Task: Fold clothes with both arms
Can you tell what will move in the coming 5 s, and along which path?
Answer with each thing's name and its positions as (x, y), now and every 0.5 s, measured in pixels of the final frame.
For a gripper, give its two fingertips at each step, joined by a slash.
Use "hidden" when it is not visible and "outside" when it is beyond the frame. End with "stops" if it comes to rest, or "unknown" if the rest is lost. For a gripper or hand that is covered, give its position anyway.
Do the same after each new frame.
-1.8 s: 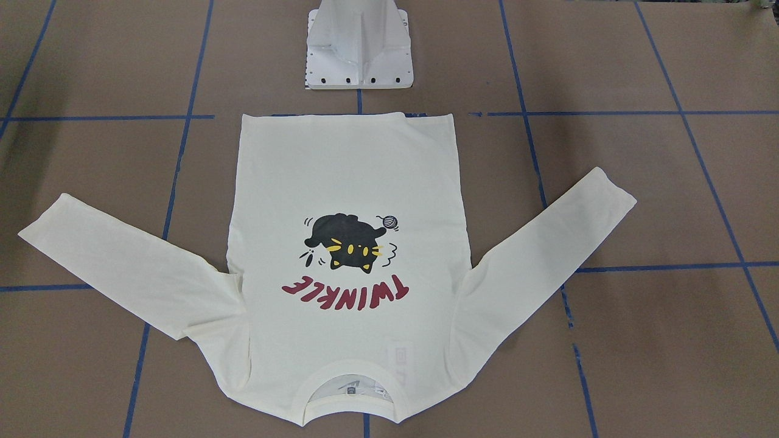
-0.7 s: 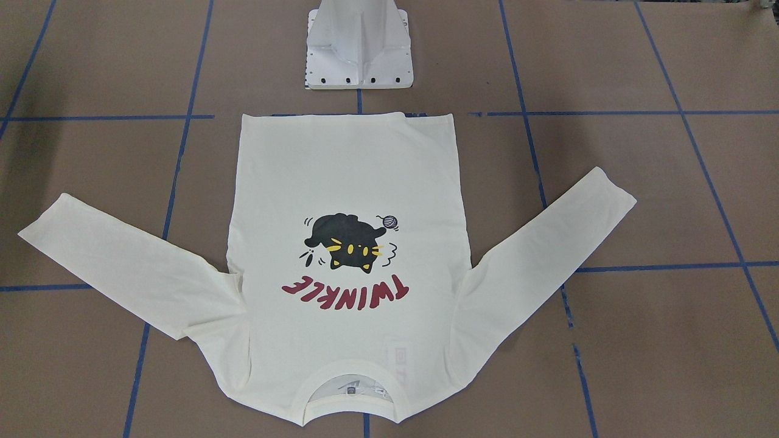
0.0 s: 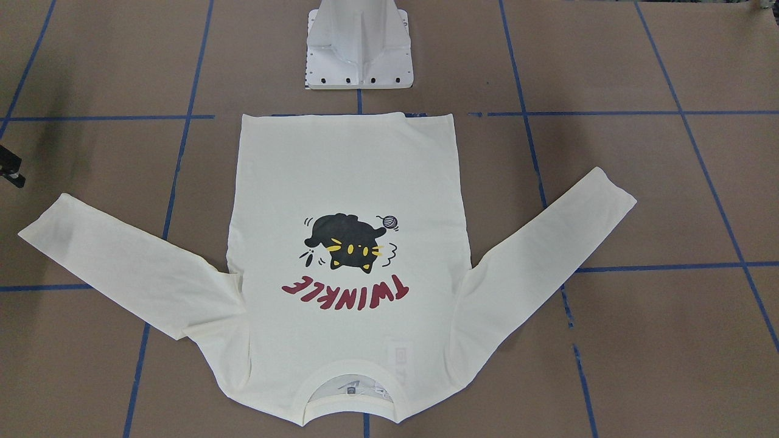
cream long-sleeve cat shirt: (344, 266) (344, 266) (344, 266) (344, 266) (344, 266) (343, 265) (348, 266) (358, 267) (367, 268) (371, 266) (376, 265)
robot's right gripper: (21, 184)/outside (59, 197)/(13, 203) (69, 208)/(24, 214) (67, 208)/(22, 214) (63, 209)/(41, 212) (55, 210)/(53, 211) (67, 213)/(65, 214) (140, 247)/(138, 247) (276, 281)/(274, 281) (412, 287)/(410, 288) (435, 282)/(433, 283)

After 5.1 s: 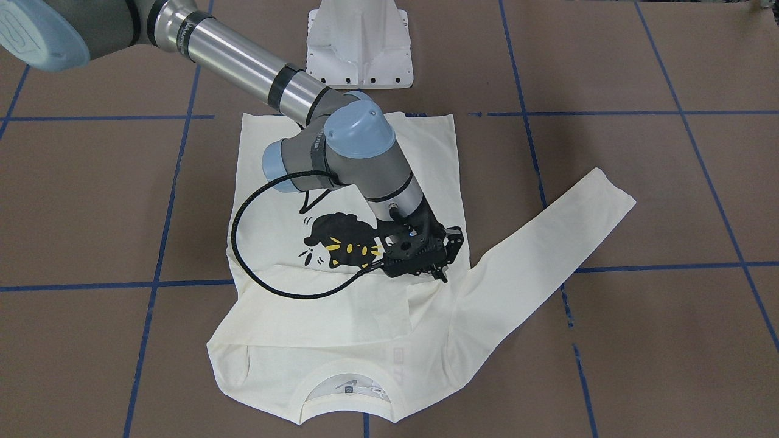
robot's left gripper: outside outside outside outside/(737, 192) (672, 176)/(639, 181) (639, 176)/(608, 185) (633, 184)/(601, 194) (632, 186)/(602, 195) (633, 186)/(602, 195) (628, 189)/(605, 196) (622, 191)/(607, 196)
robot's right gripper: (440, 281)/(438, 281) (485, 261)/(460, 271) (475, 258)/(427, 271) (356, 269)/(305, 273) (195, 269)/(141, 280) (110, 254)/(57, 269) (100, 250)/(47, 265) stops

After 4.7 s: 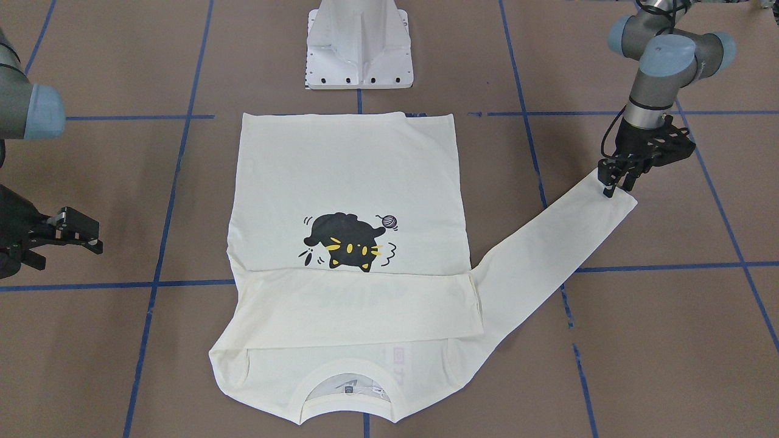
cream long-sleeve cat shirt: (376, 265) (376, 265) (376, 265) (375, 266) (369, 268) (364, 270) (359, 270) (355, 270) stops
robot's left gripper: (627, 189)/(605, 196) (619, 192)/(609, 195) (610, 192)/(609, 192) (595, 195)/(594, 196) (565, 241)/(563, 241) (528, 246)/(526, 246) (513, 195)/(512, 195) (461, 185)/(459, 185) (359, 235)/(357, 235) (295, 265)/(294, 265) (245, 276)/(237, 277)
robot's right gripper: (100, 249)/(47, 264) (99, 249)/(46, 264) (96, 248)/(43, 262) (72, 233)/(19, 244) (43, 220)/outside (27, 212)/outside (26, 212)/outside (26, 213)/outside (27, 215)/outside stops

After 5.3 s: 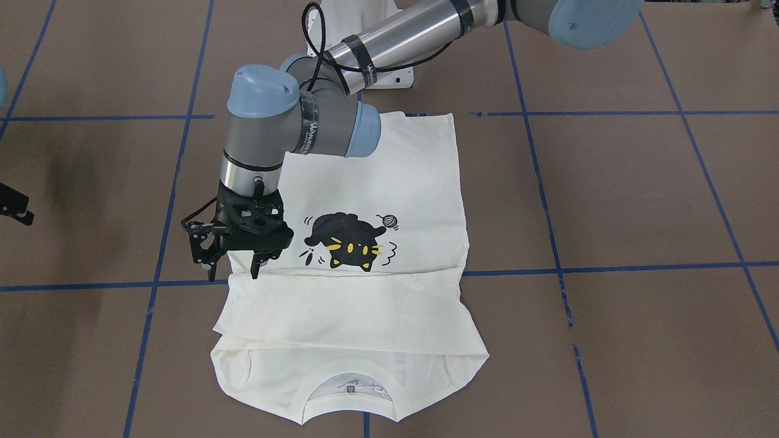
robot's left gripper: (248, 276)/(218, 278) (291, 259)/(238, 257) (391, 209)/(344, 201) (470, 166)/(426, 154) (476, 159)/(431, 147) (480, 159)/(435, 147) (481, 160)/(436, 148) (489, 156)/(448, 149) (467, 129)/(432, 128) (462, 118)/(434, 121) (461, 119)/(437, 122)
robot's right gripper: (29, 220)/outside (60, 219)/(11, 222) (160, 196)/(118, 194) (238, 143)/(202, 140) (258, 124)/(223, 122) (254, 124)/(233, 122) (248, 121)/(247, 121) (252, 115)/(251, 115) (254, 107)/(253, 107) stops

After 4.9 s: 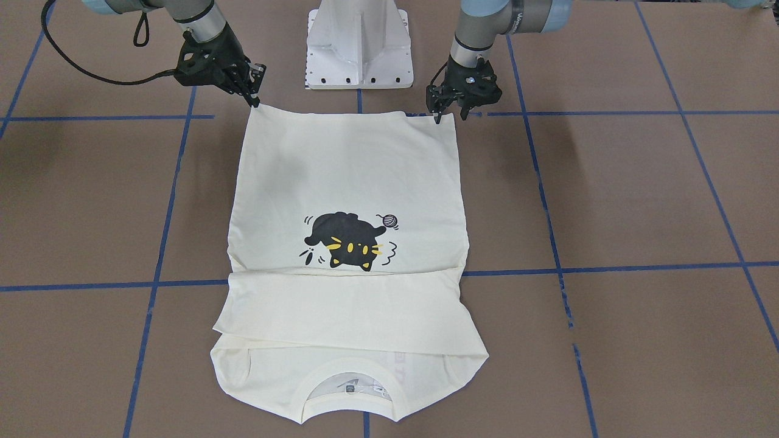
cream long-sleeve cat shirt: (349, 269) (349, 268) (349, 267) (349, 263) (347, 232) (344, 201) (342, 183) (342, 202) (342, 222) (343, 241) (343, 244)
robot's left gripper: (462, 119)/(436, 122) (460, 122)/(440, 125) (451, 122)/(449, 122) (447, 108)/(446, 108) (445, 82)/(445, 82) (444, 41)/(443, 41) (441, 32)/(441, 32) (458, 63)/(457, 63) (469, 123)/(468, 123) (486, 186)/(485, 186) (477, 224)/(476, 224)
robot's right gripper: (256, 106)/(255, 106) (255, 107)/(254, 107) (252, 107)/(251, 107) (248, 103)/(247, 104) (238, 75)/(237, 75) (234, 33)/(233, 33) (231, 42)/(230, 42) (214, 87)/(213, 88) (200, 142)/(199, 142) (203, 206)/(202, 206) (208, 253)/(207, 253)

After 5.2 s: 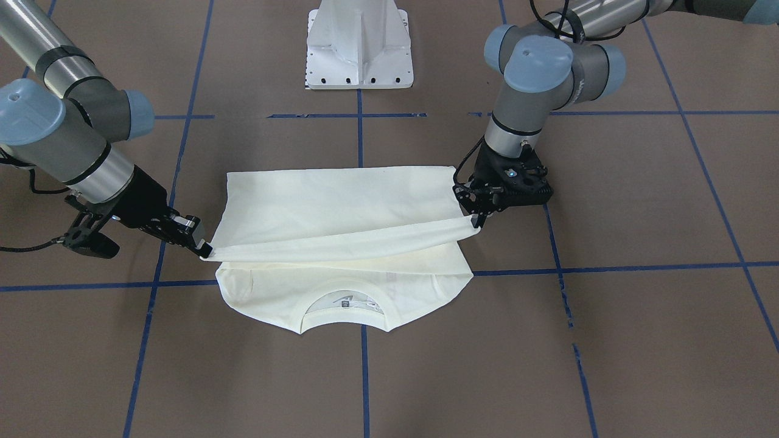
cream long-sleeve cat shirt: (343, 245) (342, 246) (342, 246) (342, 246) (342, 246) (342, 246) (342, 246) (338, 241) (314, 214) (291, 187) (270, 164)
robot's left gripper: (475, 237)/(474, 237) (478, 259)/(477, 259) (471, 261)/(470, 261) (473, 262)/(461, 263) (492, 244)/(449, 249) (491, 229)/(446, 233) (488, 226)/(444, 230) (489, 226)/(445, 230) (483, 222)/(439, 227) (464, 207)/(421, 210) (430, 173)/(390, 175)
robot's right gripper: (207, 262)/(206, 262) (203, 274)/(202, 273) (209, 276)/(208, 276) (221, 277)/(200, 273) (229, 232)/(195, 230) (244, 183)/(210, 184) (252, 176)/(220, 177) (239, 178)/(234, 178) (222, 139)/(221, 139) (208, 67)/(207, 67) (218, 61)/(199, 64)

